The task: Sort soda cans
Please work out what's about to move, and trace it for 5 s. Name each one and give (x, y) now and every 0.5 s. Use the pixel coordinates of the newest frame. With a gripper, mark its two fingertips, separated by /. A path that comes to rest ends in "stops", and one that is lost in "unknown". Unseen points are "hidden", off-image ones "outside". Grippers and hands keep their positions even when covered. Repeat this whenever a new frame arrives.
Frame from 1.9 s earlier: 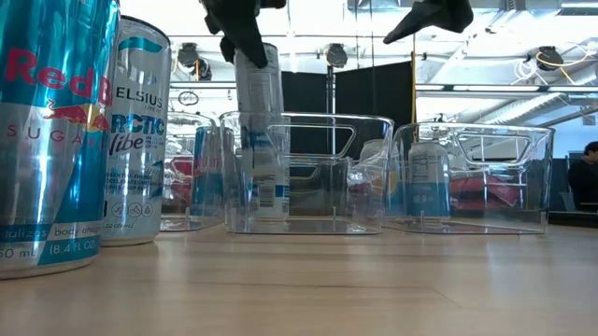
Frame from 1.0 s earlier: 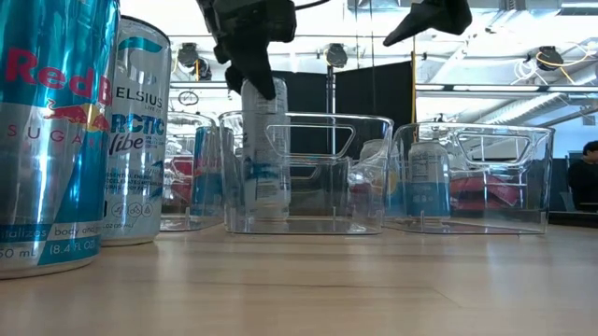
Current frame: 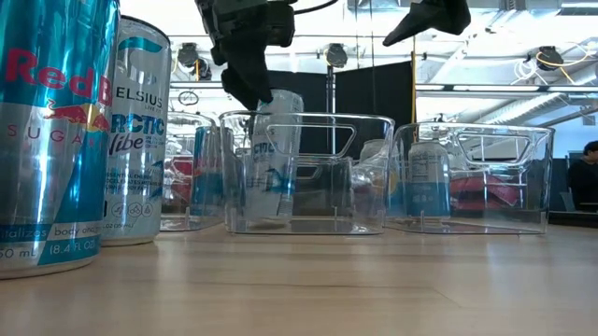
robot's left gripper: (265, 119)/(269, 104) (240, 119)/(242, 101) (250, 29)/outside (214, 25)/(207, 2) (189, 60)/(188, 40) (174, 58)/(173, 35) (167, 66)/(167, 43) (166, 67)/(167, 43) (165, 68)/(166, 44) (175, 64)/(179, 40) (215, 73)/(225, 59)
robot's right gripper: outside/(383, 44) outside/(383, 44) outside/(377, 41) (309, 4)/(339, 39) (273, 7)/(296, 36) (241, 63)/(267, 84) (240, 116)/(266, 130) (235, 130)/(262, 141) (240, 133)/(266, 140) (262, 128)/(287, 134) (320, 64)/(344, 70)

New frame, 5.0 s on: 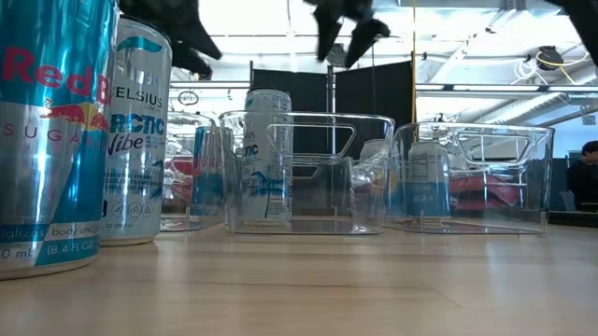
blue and silver Red Bull can: (239, 173) (239, 173) (239, 173) (239, 173) (239, 173) (239, 172) (232, 154) (212, 84) hidden (164, 157) (165, 165)
robot's left gripper: (215, 73)/(225, 59) (234, 95)/(254, 88) (243, 130)/(264, 126) (239, 148)/(260, 147) (238, 153)/(259, 152) (233, 161)/(254, 160) (229, 143)/(246, 142) (177, 47)/(192, 36) (139, 70)/(154, 59) (156, 122)/(170, 118) (165, 148)/(177, 148)
robot's right gripper: (320, 64)/(344, 70) outside/(391, 11) outside/(408, 15) outside/(417, 16) outside/(417, 16) outside/(417, 16) outside/(417, 16) outside/(417, 16) outside/(413, 14) outside/(400, 10) outside/(387, 2)

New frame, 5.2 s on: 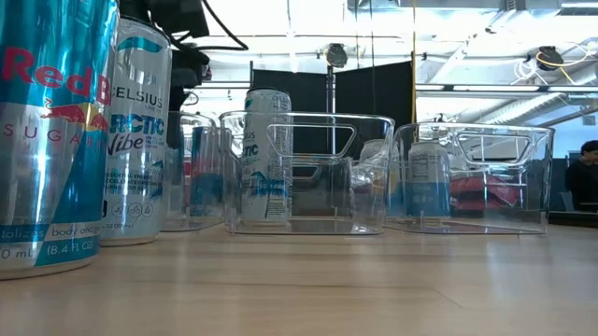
white Celsius Arctic Vibe can: (128, 131) (128, 131) (128, 131) (128, 131) (128, 131) (128, 131) (128, 131) (131, 131) (137, 126) (167, 82) (286, 32)
robot's left gripper: (162, 153)/(175, 153) (162, 149)/(183, 146) (158, 150)/(185, 145) (143, 105)/(174, 96) (145, 62)/(184, 30) (132, 36)/outside (119, 61)/(178, 21) (106, 98)/(167, 74) (131, 98)/(177, 79) (149, 57)/(198, 25) (264, 1)/outside
robot's right gripper: outside outside outside outside outside/(414, 6) (463, 34)/(489, 51) (462, 19)/(487, 46) (473, 11)/(494, 41) outside/(504, 34) outside/(511, 28) outside/(513, 27)

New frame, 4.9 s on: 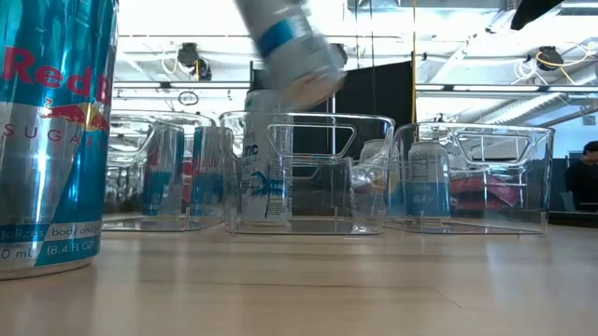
white Celsius Arctic Vibe can: (283, 30) (303, 49) (324, 67) (330, 94) (328, 125) (322, 158) (317, 167) stops
robot's left gripper: (252, 1)/outside (303, 13)/outside (314, 39)/(327, 12) (323, 67)/(329, 51) (325, 95)/(330, 84) (323, 129)/(330, 121) (314, 140)/(325, 132) (315, 140)/(327, 132) (313, 130)/(331, 118) (273, 57)/(296, 30) outside
robot's right gripper: outside/(513, 27) outside/(513, 27) outside/(509, 30) (477, 4)/(515, 35) (477, 7)/(517, 36) (476, 5)/(517, 35) (476, 5)/(517, 35) (476, 5)/(517, 35) (475, 3)/(515, 34) outside/(510, 32) outside/(501, 31)

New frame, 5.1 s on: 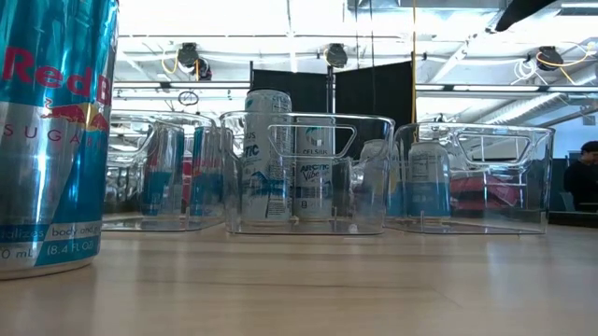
blue and silver Red Bull can: (47, 127) (47, 127) (47, 127) (47, 127) (44, 126) (39, 120) (79, 106) (119, 92) (144, 101) (146, 145) (148, 163)
robot's left gripper: outside outside outside (129, 4)/outside (131, 94)/(20, 12) (102, 82)/(29, 22) outside outside (160, 104)/(168, 92) (161, 137)/(173, 131) (154, 152)/(167, 150)
robot's right gripper: outside/(497, 29) outside outside outside outside outside stops

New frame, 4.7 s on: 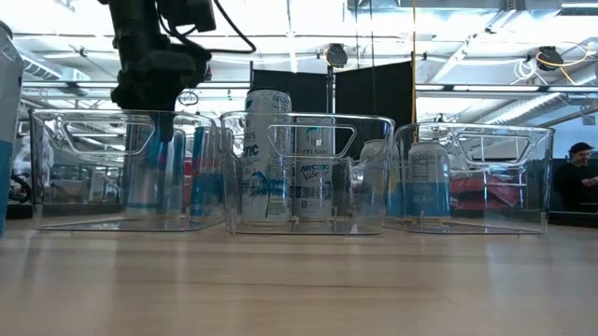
white and blue sparkling water can: (3, 131) (3, 131) (3, 131) (3, 131) (3, 131) (3, 131) (3, 131) (3, 131) (91, 139) (167, 143) (234, 145)
robot's left gripper: (157, 147)/(170, 143) (155, 152)/(168, 150) (154, 153)/(173, 147) (180, 100)/(202, 75) (110, 39)/outside outside outside outside outside (158, 204)/(140, 211) (268, 165)/(269, 156)

